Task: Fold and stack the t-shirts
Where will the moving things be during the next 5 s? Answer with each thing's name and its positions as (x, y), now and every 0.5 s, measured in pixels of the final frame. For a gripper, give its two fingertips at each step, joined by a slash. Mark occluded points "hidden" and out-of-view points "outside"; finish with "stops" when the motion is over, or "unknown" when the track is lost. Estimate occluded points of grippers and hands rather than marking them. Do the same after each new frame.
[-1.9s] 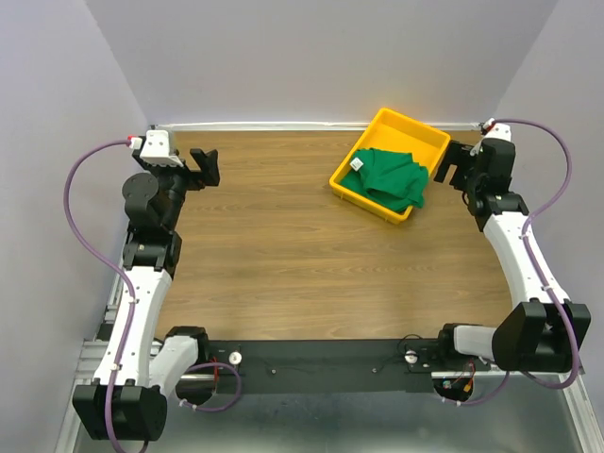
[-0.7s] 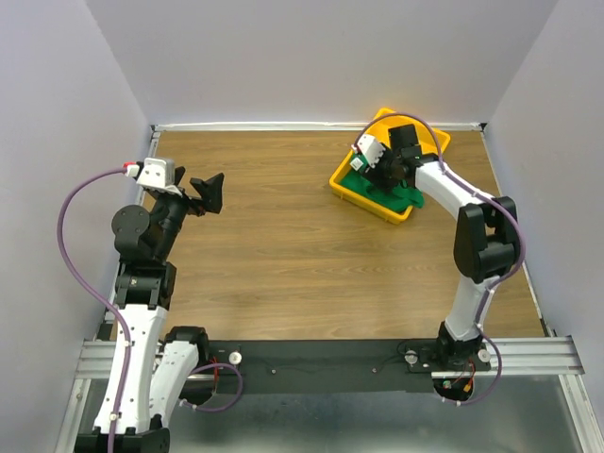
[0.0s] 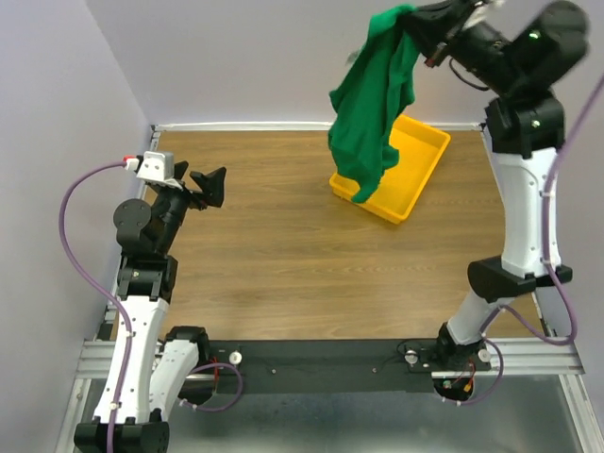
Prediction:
green t-shirt: (371, 106) (338, 191) (329, 261) (327, 270) stops
yellow plastic bin: (390, 164) (390, 164) (390, 164) (390, 164) (390, 164) (392, 163) (386, 153) (276, 158) (188, 161) (187, 165) (187, 166)
robot's left gripper: (189, 161)/(223, 166) (186, 156)/(221, 162) (218, 150)/(246, 157) (321, 163)/(342, 169) (333, 170)/(349, 173) (340, 179)/(340, 179) (327, 174)/(327, 174) (219, 197)/(219, 197) (160, 197)/(160, 197) (126, 179)/(150, 174) (188, 150)/(213, 150)
robot's right gripper: (394, 13)/(394, 13) (366, 49)/(366, 49) (345, 200)/(359, 174) (396, 205)/(418, 201) (402, 213)/(423, 211) (401, 214)/(422, 215) (408, 204)/(429, 203) (411, 202)/(433, 197) (408, 207)/(428, 201) (407, 211)/(426, 204) (369, 264)/(371, 240)

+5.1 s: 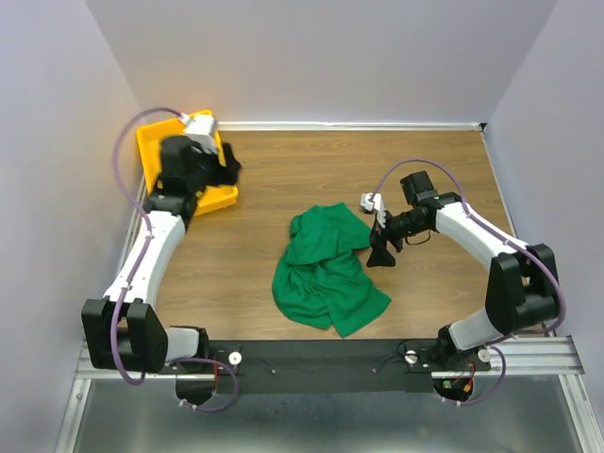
green t-shirt: (327, 270) (327, 270) (327, 270) (327, 270) (327, 273) (326, 271) (326, 265) (327, 262) (328, 253) (360, 169) (386, 137)
robot's left gripper: (217, 163)/(240, 166) (282, 241)/(300, 247) (312, 251)/(330, 264) (319, 253)/(321, 255) (315, 218)/(315, 218) (303, 200)/(303, 200) (306, 180)/(306, 180) (314, 176)/(314, 176) (317, 158)/(317, 158) (344, 74)/(344, 74) (364, 47)/(364, 47)
robot's right gripper: (367, 263)/(370, 239) (358, 253)/(366, 235) (364, 249)/(377, 237) (370, 244)/(385, 235) (366, 240)/(381, 234) (360, 234)/(371, 226) (355, 243)/(361, 225) (328, 219)/(337, 202) (336, 194)/(336, 194) (378, 125)/(378, 125) (415, 75)/(415, 75)

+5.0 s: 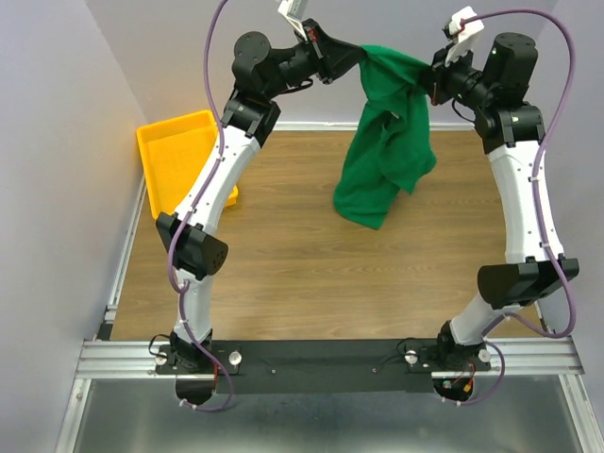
green t-shirt: (386, 137) (375, 157) (372, 170) (357, 195) (307, 233) (309, 233) (308, 234) (308, 232) (309, 230) (330, 211) (328, 211)
robot's left gripper: (364, 47)/(364, 47) (350, 89)/(350, 89) (343, 104)/(343, 104) (294, 115)/(294, 115) (273, 152)/(273, 152) (269, 153)/(269, 153) (263, 163)/(263, 163) (262, 162)/(262, 162) (259, 160)/(259, 160) (249, 146)/(258, 142) (234, 150)/(250, 147)
robot's right gripper: (415, 75)/(415, 75) (381, 140)/(381, 140) (391, 122)/(391, 122) (341, 95)/(341, 95) (342, 173)/(355, 155) (334, 254)/(337, 234) (344, 257)/(348, 241) (347, 242)/(347, 242) (350, 182)/(350, 182) (355, 145)/(378, 129) (356, 294)/(353, 269)

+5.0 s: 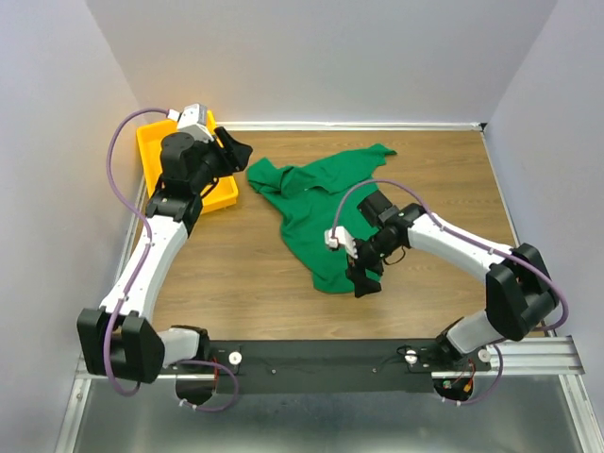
green t-shirt: (328, 211) (328, 211) (354, 225) (376, 234) (380, 236) (380, 236) (380, 236) (378, 234) (373, 230) (355, 229) (346, 230)
robot's left gripper: (234, 150)/(250, 147) (223, 169)/(241, 167) (238, 170)/(255, 171) (344, 162)/(358, 171) (369, 204)/(378, 211) (363, 209)/(372, 216) (366, 217)/(366, 217) (340, 185)/(340, 185) (304, 171)/(304, 171) (299, 161)/(299, 161) (297, 170)/(297, 170)
robot's right gripper: (356, 294)/(353, 269) (357, 289)/(357, 276) (427, 275)/(427, 275) (443, 252)/(463, 235) (438, 233)/(459, 236) (437, 232)/(456, 237) (437, 232)/(455, 238) (440, 235)/(452, 238) (441, 229)/(441, 229) (382, 221)/(382, 221) (376, 246)/(383, 239)

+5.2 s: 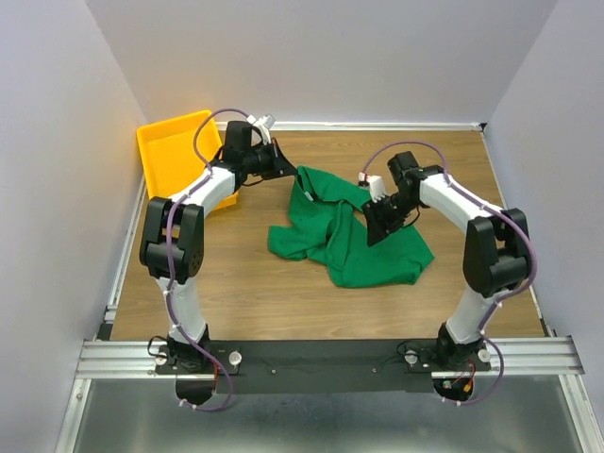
green t-shirt: (346, 231) (346, 231) (346, 231) (346, 230) (346, 232) (347, 238) (347, 238) (354, 211) (367, 153) (380, 95) (374, 155)
robot's left gripper: (296, 170)/(296, 170) (296, 171)/(296, 171) (297, 171)/(297, 171) (295, 168)/(295, 168) (293, 172)/(293, 172) (293, 171)/(293, 171) (293, 171)/(293, 171) (294, 169)/(294, 169) (290, 125)/(290, 125) (240, 36)/(240, 36) (171, 44)/(171, 44)
robot's right gripper: (368, 244)/(376, 239) (349, 249)/(354, 241) (351, 260)/(355, 252) (365, 251)/(365, 251) (396, 305)/(390, 282) (376, 282)/(381, 273) (377, 285)/(382, 279) (384, 270)/(384, 270) (444, 158)/(444, 158) (567, 39)/(567, 39) outside

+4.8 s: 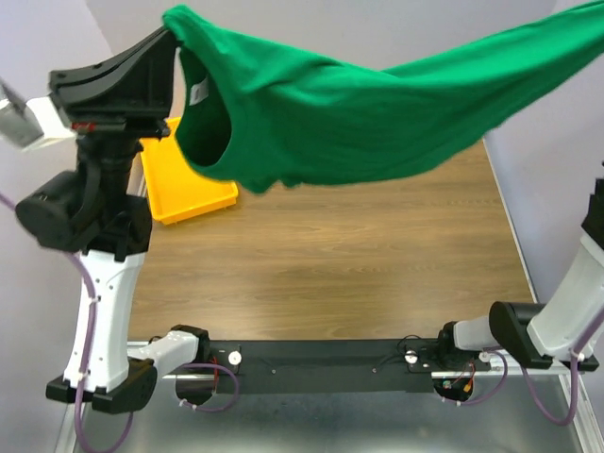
green t-shirt: (363, 104) (372, 215) (342, 260) (341, 261) (341, 261) (341, 261) (341, 261) (341, 261) (341, 259) (340, 269) (340, 270)
robot's left gripper: (166, 21)/(166, 21) (247, 123)/(247, 123) (272, 201)/(272, 201) (273, 195)/(273, 195) (257, 216)/(269, 211) (270, 154)/(285, 150) (274, 168)/(288, 165) (283, 171)/(287, 170) (294, 153)/(294, 153) (306, 243)/(316, 246) (290, 211)/(301, 211)
robot's right gripper: outside (527, 103)/(527, 103) (436, 216)/(436, 216) (435, 208)/(435, 208) (439, 225)/(439, 225) (442, 232)/(442, 232) (442, 227)/(442, 227) (441, 225)/(441, 225) (440, 226)/(440, 226) stops

